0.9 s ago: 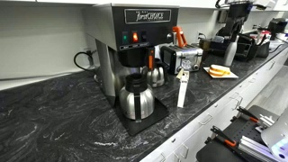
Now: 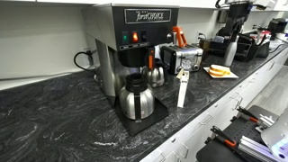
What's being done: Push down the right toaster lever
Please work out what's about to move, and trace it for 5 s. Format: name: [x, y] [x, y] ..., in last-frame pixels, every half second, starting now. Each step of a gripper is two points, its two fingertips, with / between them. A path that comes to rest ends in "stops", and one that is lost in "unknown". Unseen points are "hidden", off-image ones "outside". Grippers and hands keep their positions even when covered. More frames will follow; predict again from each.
gripper: [232, 41]/[226, 43] [228, 44]/[220, 47] [226, 47]/[216, 51] [226, 47]/[216, 51] [226, 47]/[216, 51] [225, 47]/[215, 51] [219, 51]/[209, 55] [218, 51]/[208, 55] [218, 51]/[208, 55] [210, 50]/[200, 53] [204, 53]/[196, 54]

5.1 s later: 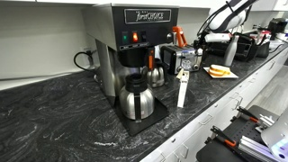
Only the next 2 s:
gripper: [203, 52]/[196, 53] [199, 51]/[197, 51] [199, 51]/[199, 51] [199, 54]/[199, 54] [198, 58]/[198, 58]

